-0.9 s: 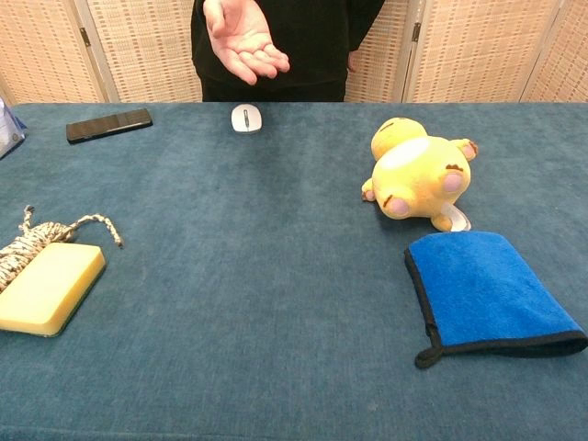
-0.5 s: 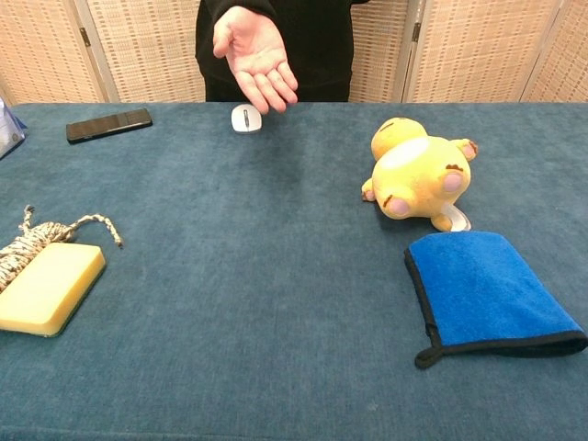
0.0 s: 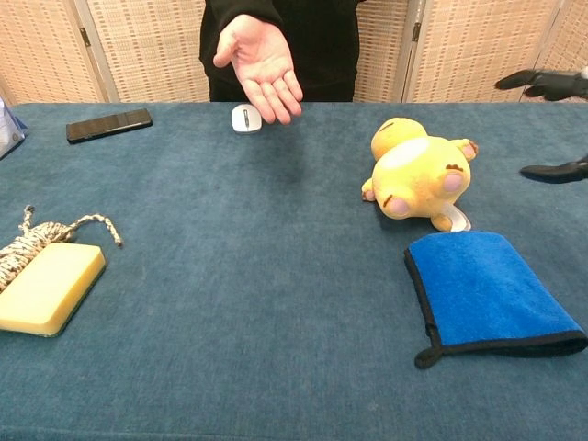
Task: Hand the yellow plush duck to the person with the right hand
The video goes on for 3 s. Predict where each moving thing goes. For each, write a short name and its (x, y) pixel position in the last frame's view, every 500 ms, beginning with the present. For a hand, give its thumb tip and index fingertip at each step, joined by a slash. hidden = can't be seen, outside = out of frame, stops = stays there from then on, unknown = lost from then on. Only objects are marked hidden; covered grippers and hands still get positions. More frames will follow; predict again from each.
yellow plush duck: (419, 171) (419, 171) (436, 124) (395, 13) (290, 48) (280, 45) (279, 48)
hand (human) on the left: (218, 63)/(270, 120) (206, 59)/(266, 120) (205, 52)/(267, 118) (204, 55)/(266, 116) (222, 28)/(271, 107) (217, 17)/(261, 96) (217, 16)/(260, 98)
right hand (five-fingered robot): (521, 171)/(496, 85) (432, 197)/(422, 133) (450, 123)/(452, 72) outside (303, 44)/(311, 4) (322, 48)/(342, 1) outside

